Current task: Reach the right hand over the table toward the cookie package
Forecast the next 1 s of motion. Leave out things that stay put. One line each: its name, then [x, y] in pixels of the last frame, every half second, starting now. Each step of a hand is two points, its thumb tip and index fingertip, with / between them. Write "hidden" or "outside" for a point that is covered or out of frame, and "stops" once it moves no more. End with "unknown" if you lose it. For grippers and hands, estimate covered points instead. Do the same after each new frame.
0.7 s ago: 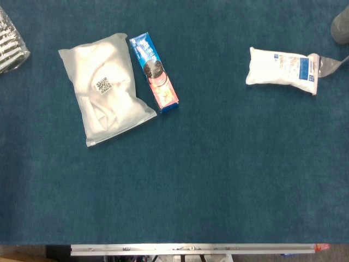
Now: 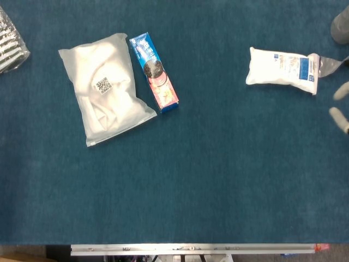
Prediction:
right robot hand: [331, 110]/[335, 98] [268, 109]/[275, 108] [214, 125]/[220, 124]

